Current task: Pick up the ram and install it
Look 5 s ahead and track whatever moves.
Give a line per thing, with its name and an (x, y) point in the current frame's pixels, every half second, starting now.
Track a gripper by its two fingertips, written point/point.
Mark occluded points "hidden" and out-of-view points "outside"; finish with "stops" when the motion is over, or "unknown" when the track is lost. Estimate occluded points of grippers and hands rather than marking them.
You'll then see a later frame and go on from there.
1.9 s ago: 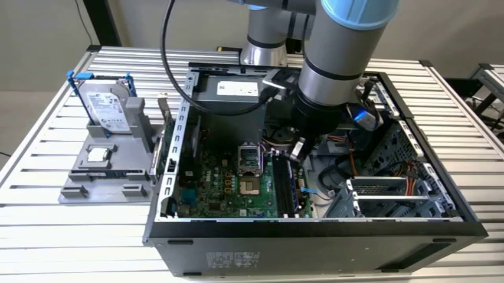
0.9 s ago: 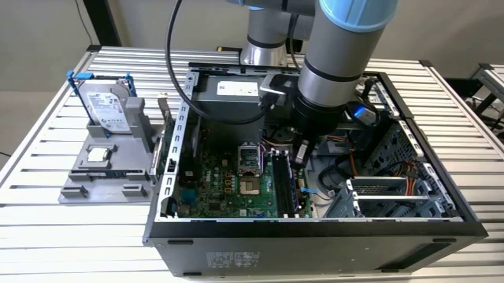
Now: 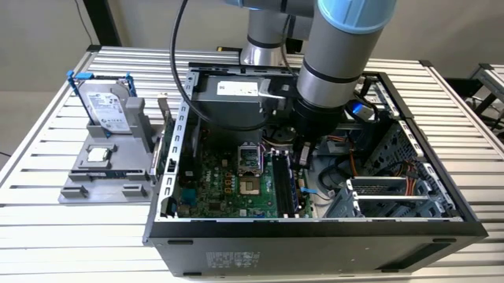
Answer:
gripper: (296, 167)/(296, 167) (295, 168)/(295, 168) (295, 168)/(295, 168) (295, 169)/(295, 169) (295, 169)/(295, 169) (295, 171)/(295, 171) (295, 173)/(295, 173) (294, 174)/(294, 174) (293, 177)/(293, 177) (293, 179)/(293, 179) (295, 173)/(295, 173)

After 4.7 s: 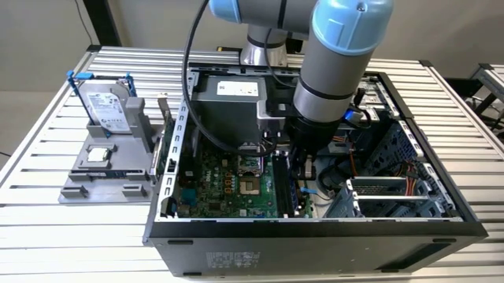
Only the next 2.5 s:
gripper: (293, 177)/(293, 177) (296, 171)/(296, 171) (298, 164)/(298, 164) (301, 156)/(301, 156) (304, 149)/(304, 149) (304, 148)/(304, 148)

